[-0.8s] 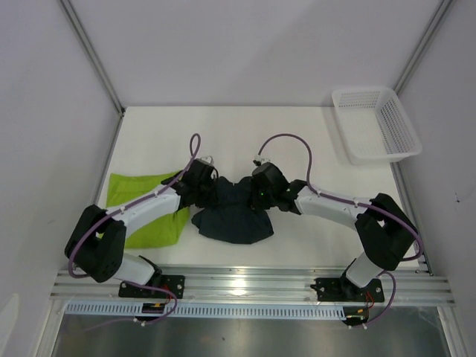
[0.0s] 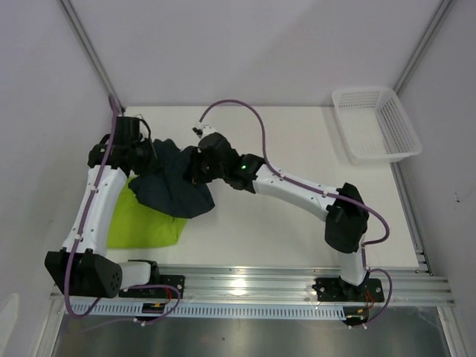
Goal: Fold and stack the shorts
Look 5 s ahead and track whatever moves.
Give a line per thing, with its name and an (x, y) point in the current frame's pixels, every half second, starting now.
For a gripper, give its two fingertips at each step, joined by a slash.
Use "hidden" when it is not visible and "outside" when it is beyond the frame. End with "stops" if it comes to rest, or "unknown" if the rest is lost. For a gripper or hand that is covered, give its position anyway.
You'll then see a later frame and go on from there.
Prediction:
dark navy shorts: (170, 180) (142, 197) (142, 206) stops
robot's left gripper: (158, 168)/(158, 168) (133, 180)/(133, 180) (127, 195)/(127, 195) (108, 209)/(131, 194) (100, 193)/(124, 176) (137, 184)/(152, 170) (138, 195)/(143, 180) (141, 196)/(142, 182) (141, 189)/(141, 175) (134, 183)/(136, 168) (132, 186)/(137, 169)
robot's right gripper: (185, 177)/(185, 177) (155, 197)/(155, 197) (155, 202)/(155, 202) (158, 204)/(171, 202) (176, 190)/(196, 190) (161, 181)/(162, 181) (158, 205)/(158, 205) (168, 212)/(168, 212) (167, 208)/(167, 208) (152, 186)/(152, 186) (164, 188)/(164, 188)

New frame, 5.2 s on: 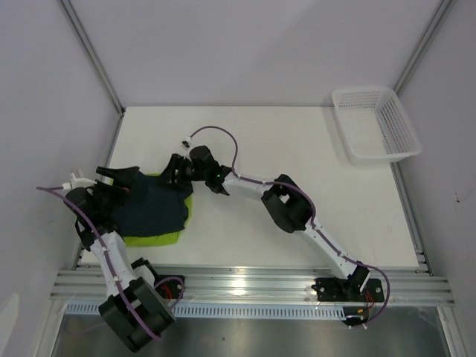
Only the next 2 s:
robot's left gripper: (130, 185)/(136, 167) (131, 167)/(146, 155) (170, 177)/(190, 172) (168, 195)/(190, 192) (168, 198)/(190, 194)
robot's right gripper: (157, 182)/(166, 185) (187, 156)/(206, 151) (269, 179)/(293, 172) (299, 196)/(325, 196) (307, 195)/(333, 199)

